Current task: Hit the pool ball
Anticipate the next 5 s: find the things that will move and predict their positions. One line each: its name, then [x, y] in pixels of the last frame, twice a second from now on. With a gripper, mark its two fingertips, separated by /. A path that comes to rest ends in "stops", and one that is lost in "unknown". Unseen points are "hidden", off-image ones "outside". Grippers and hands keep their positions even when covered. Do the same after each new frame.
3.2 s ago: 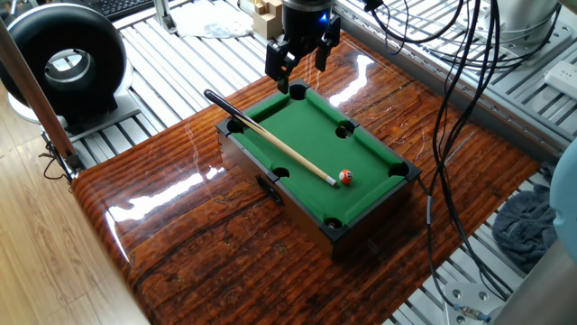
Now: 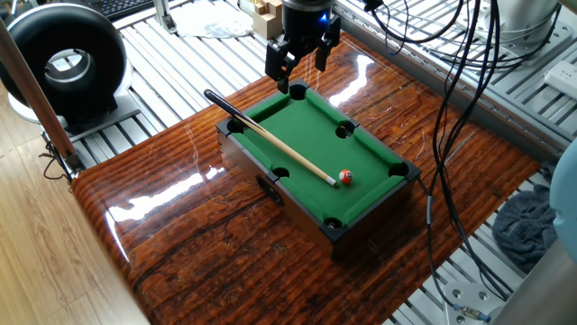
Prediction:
gripper: [284, 90]/[319, 71] [284, 90]/[319, 71] [284, 90]/[319, 71] [304, 88]/[305, 88] [306, 90]/[306, 90] [294, 82]/[294, 82] [268, 80]/[269, 80] [249, 89]/[250, 89] [243, 93]/[244, 93] [255, 91]/[255, 91] [256, 90]/[256, 90]

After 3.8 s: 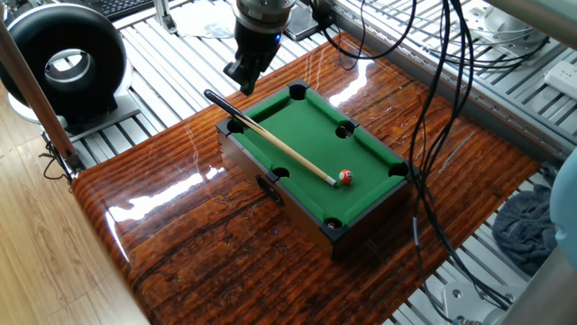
gripper: [245, 92]/[246, 92] [248, 93]/[249, 93] [255, 90]/[256, 90] [262, 91]/[263, 90] [266, 91]/[267, 90] [262, 91]/[263, 91] [253, 92]/[254, 92] [245, 90]/[246, 90] [236, 83]/[237, 83] [230, 86]/[234, 83] [217, 84]/[227, 77]

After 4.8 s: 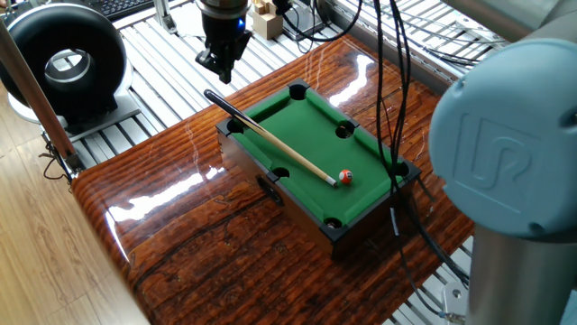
orange and white pool ball: [345, 177] [345, 177] [345, 177] [345, 177] [345, 177] [345, 177] [345, 177] [345, 177] [354, 175] [368, 171] [378, 173]
gripper: [221, 84]/[229, 78] [210, 87]/[223, 78] [208, 90]/[224, 80] [208, 93]/[225, 82] [210, 95]/[227, 84] [211, 99]/[227, 87] [214, 104]/[229, 92] [216, 107]/[230, 96] [216, 106]/[226, 98] [217, 102]/[219, 100] [216, 99]/[216, 99]

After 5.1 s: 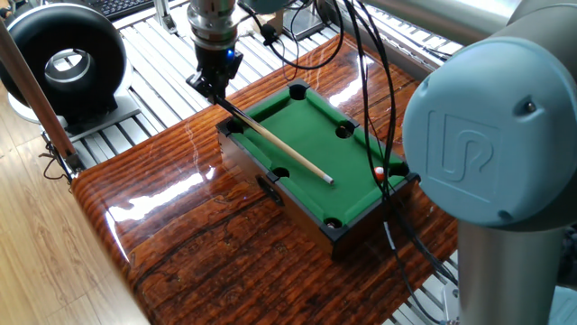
wooden pool cue with black handle: [268, 135] [264, 132] [261, 129] [260, 128] [262, 129] [266, 128] [270, 131] [275, 133] [280, 137] [286, 139] [291, 140]
gripper: [216, 99]/[216, 99] [213, 98]/[213, 97] [206, 95]/[206, 94] [199, 99]/[200, 98] [200, 101]/[200, 101] [204, 101]/[204, 100] [206, 101]/[206, 101] [212, 101]/[213, 101] [217, 105]/[217, 104] [221, 108]/[221, 108] [226, 112]/[226, 111]

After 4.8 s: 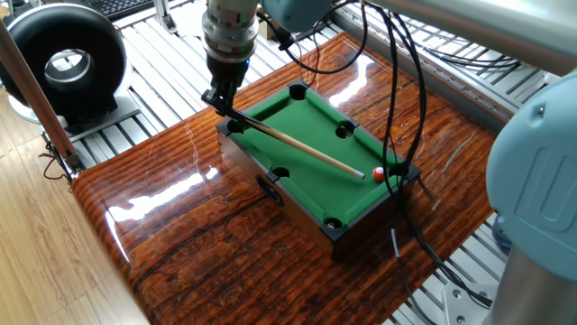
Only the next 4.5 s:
wooden pool cue with black handle: [289, 140] [294, 141] [299, 142] [303, 142] [307, 143] [311, 145] [307, 149] [302, 149] stops
gripper: [224, 110]/[224, 110] [228, 113]/[228, 113] [231, 114]/[231, 114] [235, 115]/[235, 114] [238, 116]/[239, 116] [243, 119]/[243, 118] [241, 122]/[242, 121] [234, 124]/[244, 111] [228, 118]/[240, 102] [223, 94]/[223, 94]

